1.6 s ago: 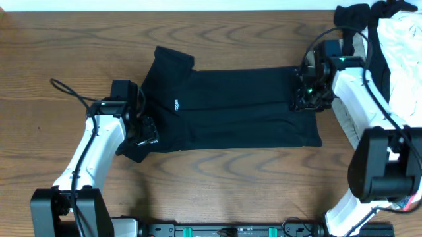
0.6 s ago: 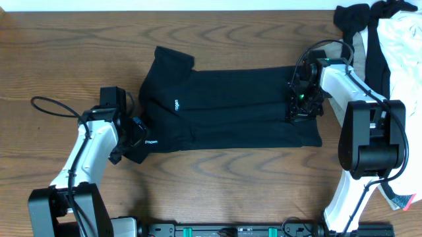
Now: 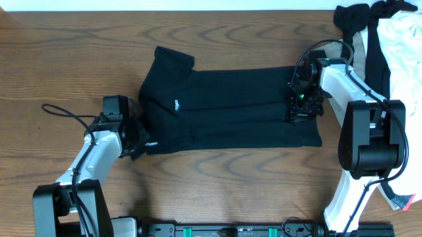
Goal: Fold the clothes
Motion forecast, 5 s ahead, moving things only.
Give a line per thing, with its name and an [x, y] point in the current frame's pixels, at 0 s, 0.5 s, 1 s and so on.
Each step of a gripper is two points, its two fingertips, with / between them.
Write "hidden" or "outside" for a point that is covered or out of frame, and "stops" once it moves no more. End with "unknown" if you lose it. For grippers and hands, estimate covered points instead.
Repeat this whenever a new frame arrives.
robot's left gripper: [135, 141]/[139, 138] [100, 132]/[116, 123] [97, 143]/[117, 132] [90, 133]/[114, 119] [124, 123]/[140, 115] [147, 123]/[159, 119] [158, 109]/[159, 109] [141, 102]/[143, 102] [137, 119]/[152, 115] [129, 125]/[140, 121] [120, 120]/[135, 114]

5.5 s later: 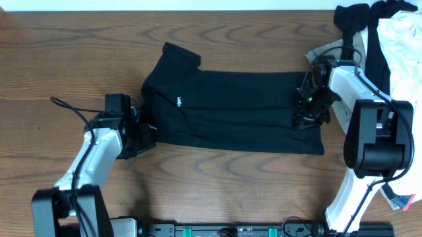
black t-shirt: [224, 109] [228, 108] [229, 107] [229, 106] [231, 105] [233, 103] [233, 103] [229, 115] [228, 127] [228, 132] [228, 132]
robot's left gripper: [137, 149]/[152, 144] [137, 134]/[152, 130] [119, 128]/[138, 123] [103, 136]/[121, 126] [118, 100]/[140, 94] [140, 105]/[160, 102] [143, 118]/[162, 115] [137, 146]/[155, 143] [135, 158]/[154, 153] [117, 116]/[149, 109] [137, 74]/[165, 71]
robot's right gripper: [296, 127]/[303, 129] [298, 128]/[306, 130] [299, 128]/[306, 130] [299, 128]/[306, 130] [307, 113]/[313, 115] [309, 110]/[318, 112] [300, 122]/[312, 124] [302, 135]/[315, 139] [304, 137]/[317, 141] [315, 109]/[338, 116] [313, 114]/[336, 120]

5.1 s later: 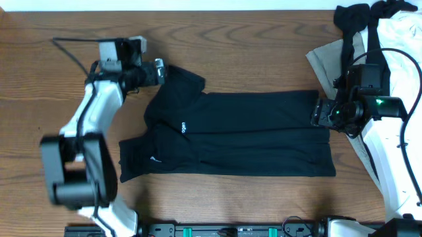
black t-shirt: [228, 132] [228, 132] [228, 132] [228, 132] [228, 132] [228, 132] [228, 136] [228, 141] [228, 148] stops
robot's left gripper: [142, 71]/[168, 68] [158, 82]/[176, 81] [171, 88]/[172, 88] [167, 92]/[169, 92] [166, 93]/[168, 92] [166, 94]/[167, 94] [158, 92]/[159, 92] [157, 116]/[158, 116] [157, 133]/[157, 133] [151, 145]/[160, 143] [151, 134]/[164, 131]
robot's right gripper: [313, 114]/[336, 120] [313, 115]/[336, 121] [314, 110]/[335, 116] [301, 90]/[323, 94] [300, 87]/[319, 89] [311, 91]/[311, 91] [322, 96]/[322, 96] [326, 109]/[326, 109] [327, 121]/[328, 122] [326, 127]/[328, 128] [326, 127]/[329, 128]

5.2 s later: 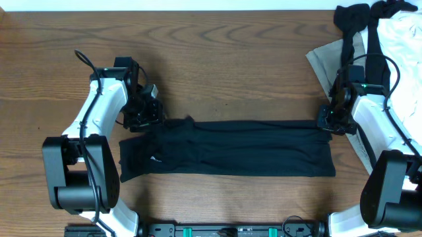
robot's left gripper: [150, 129]/[165, 126] [154, 124]/[162, 122] [162, 149]/[163, 149] [163, 172]/[168, 170] [160, 153]/[166, 152] [146, 138]/[162, 136] [150, 148]/[162, 145] [152, 154]/[163, 151] [150, 160]/[163, 157] [150, 154]/[165, 150] [158, 155]/[159, 155]

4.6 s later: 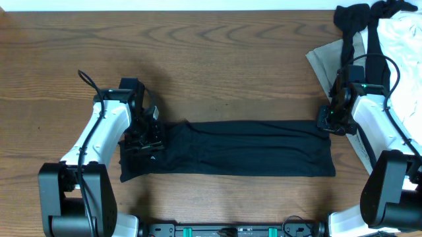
robot's left gripper: [151, 152]/[164, 149] [163, 157]/[164, 157] [200, 177]/[203, 179] [194, 170]/[200, 173] [194, 153]/[209, 157] [199, 141]/[214, 145] [197, 146]/[211, 148] [206, 146]/[206, 146] [216, 126]/[217, 126] [209, 129]/[220, 131] [203, 134]/[215, 136]

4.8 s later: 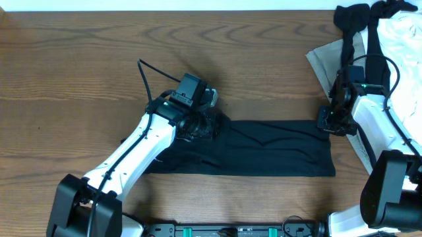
robot's left gripper: [206, 130]/[218, 131] [197, 144]/[210, 146] [182, 148]/[194, 145] [174, 151]/[186, 147] [180, 146]/[181, 146] [172, 162]/[173, 161] [171, 162]/[173, 161] [171, 126]/[189, 119] [204, 116]/[221, 116] [210, 120]/[226, 121] [208, 124]/[221, 126]

